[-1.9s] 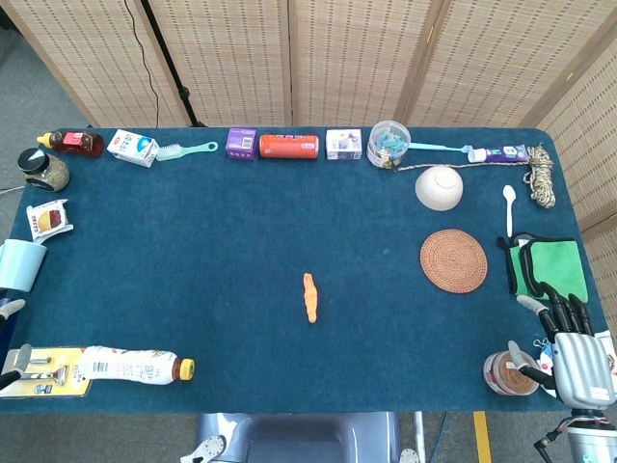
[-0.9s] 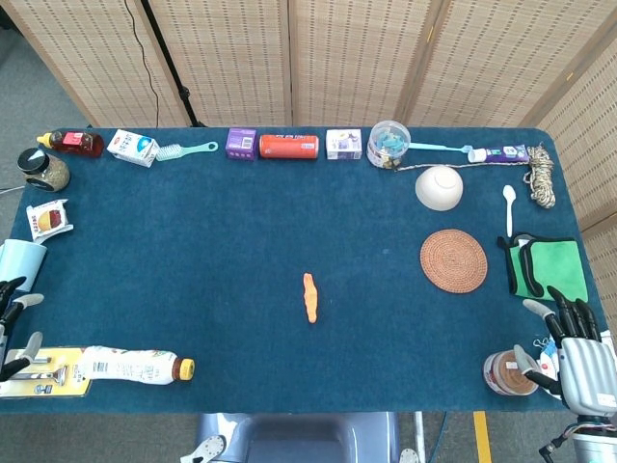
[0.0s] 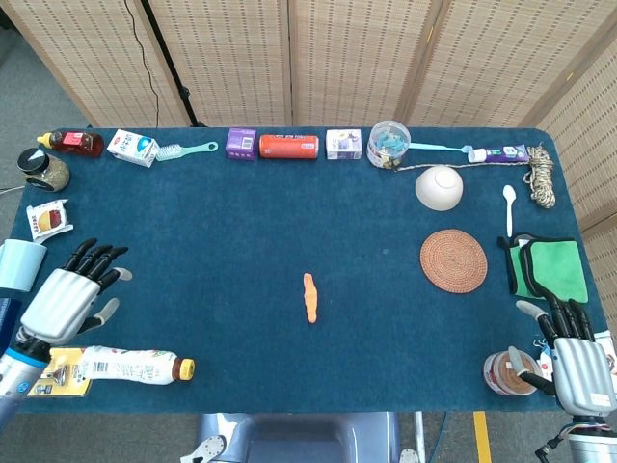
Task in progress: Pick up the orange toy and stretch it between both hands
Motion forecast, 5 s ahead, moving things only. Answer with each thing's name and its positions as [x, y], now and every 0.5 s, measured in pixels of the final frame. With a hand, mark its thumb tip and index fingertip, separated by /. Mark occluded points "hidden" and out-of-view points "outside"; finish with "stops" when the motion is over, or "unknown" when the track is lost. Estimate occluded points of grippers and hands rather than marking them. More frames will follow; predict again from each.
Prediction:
orange stretchy toy: [310, 297] [310, 297] [310, 297] [310, 297] [310, 297] [310, 297] [310, 297] [310, 297] [309, 299] [305, 294] [295, 281]
left hand: [117, 302]/[129, 277] [175, 288]/[194, 267] [220, 285]/[244, 265] [254, 284]/[278, 268] [283, 284]/[302, 273] [303, 283]/[320, 274] [309, 284]/[325, 277] [311, 284]/[323, 277] [312, 284]/[320, 279] [308, 277]/[315, 274] [297, 263]/[304, 259]
right hand: [512, 349]/[519, 304] [509, 346]/[516, 301] [507, 345]/[513, 299] [508, 345]/[515, 299] [515, 344]/[523, 299] [529, 343]/[538, 297] [536, 343]/[546, 298] [540, 345]/[551, 300] [542, 346]/[553, 301] [539, 345]/[549, 299] [530, 341]/[537, 296]

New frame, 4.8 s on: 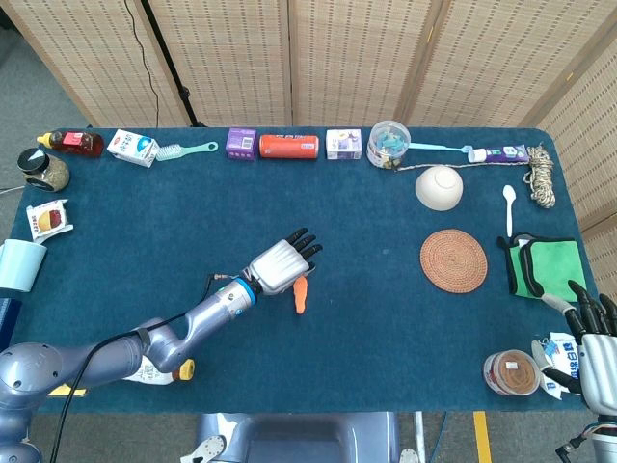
orange stretchy toy: [301, 288] [285, 269] [272, 257] [278, 255] [287, 252] [297, 258] [308, 266] [314, 274] [318, 278] stops
left hand: [304, 271]/[310, 267] [287, 251]/[294, 247] [275, 238]/[282, 234] [282, 234]/[289, 230] [292, 231]/[299, 227] [304, 238]/[311, 235] [315, 248]/[322, 245] [323, 256]/[330, 253] [328, 259]/[335, 257] stops
right hand: [535, 342]/[545, 297] [522, 339]/[526, 294] [483, 330]/[481, 289] [441, 323]/[433, 284] [394, 313]/[382, 282] [353, 311]/[340, 289] [341, 306]/[328, 287] [325, 302]/[315, 288] [315, 300]/[308, 290] [309, 299]/[303, 292] [308, 300]/[303, 295]

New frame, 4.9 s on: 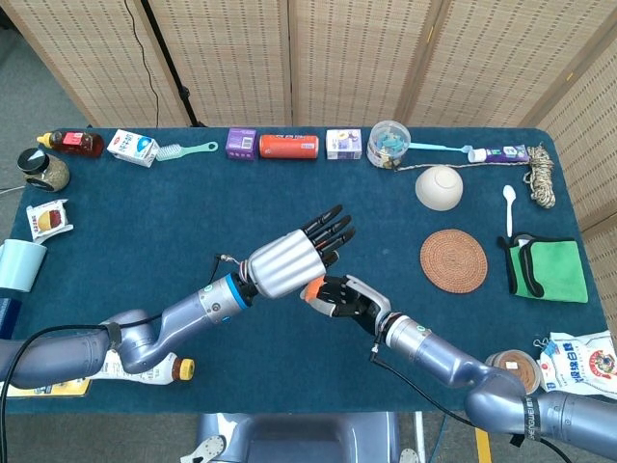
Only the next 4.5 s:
orange stretchy toy: [317, 279] [315, 281] [317, 283] [314, 282] [311, 277] [309, 275] [308, 270] stops
left hand: [326, 261]/[333, 258] [325, 263]/[332, 260] [326, 266]/[333, 263] [320, 260]/[326, 257] [308, 243]/[315, 239] [296, 229]/[304, 225] [280, 210]/[288, 206] [263, 193]/[271, 187] [251, 184]/[258, 178] [242, 176]/[250, 170]
right hand: [308, 300]/[303, 294] [308, 301]/[302, 297] [308, 301]/[302, 299] [312, 301]/[304, 303] [318, 302]/[308, 308] [321, 304]/[312, 311] [327, 305]/[318, 312] [332, 305]/[322, 312] [333, 305]/[324, 313] [336, 307]/[327, 314]

